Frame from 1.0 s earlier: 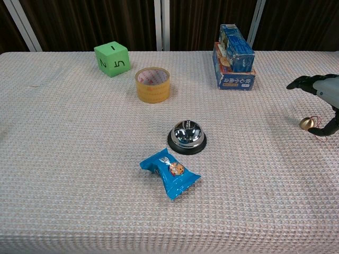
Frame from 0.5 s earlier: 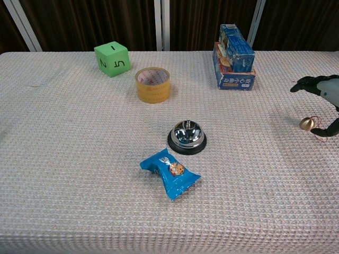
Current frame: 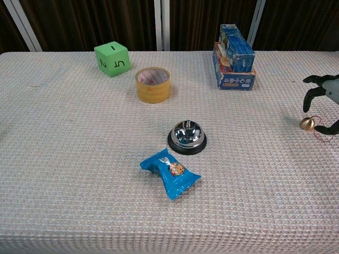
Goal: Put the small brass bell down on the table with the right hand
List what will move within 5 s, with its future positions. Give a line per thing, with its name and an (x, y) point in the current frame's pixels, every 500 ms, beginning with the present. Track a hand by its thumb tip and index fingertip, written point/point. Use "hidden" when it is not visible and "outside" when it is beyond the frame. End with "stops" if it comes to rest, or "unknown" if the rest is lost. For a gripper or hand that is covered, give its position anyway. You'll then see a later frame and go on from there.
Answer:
small brass bell with red string: (307, 124) (307, 124) (307, 124) (307, 124) (307, 124) (309, 122) (310, 86) (320, 91) (319, 118) (312, 124) (315, 127)
right robot hand: (315, 128)/(306, 111) (314, 123)/(308, 113) (313, 120)/(309, 115) (311, 120)/(310, 116) (313, 118)/(311, 116) (314, 116)/(313, 114) (320, 81)/(319, 78) (328, 85)/(327, 82) (322, 113)/(320, 110) (319, 119)/(317, 117) (323, 122)/(318, 111)

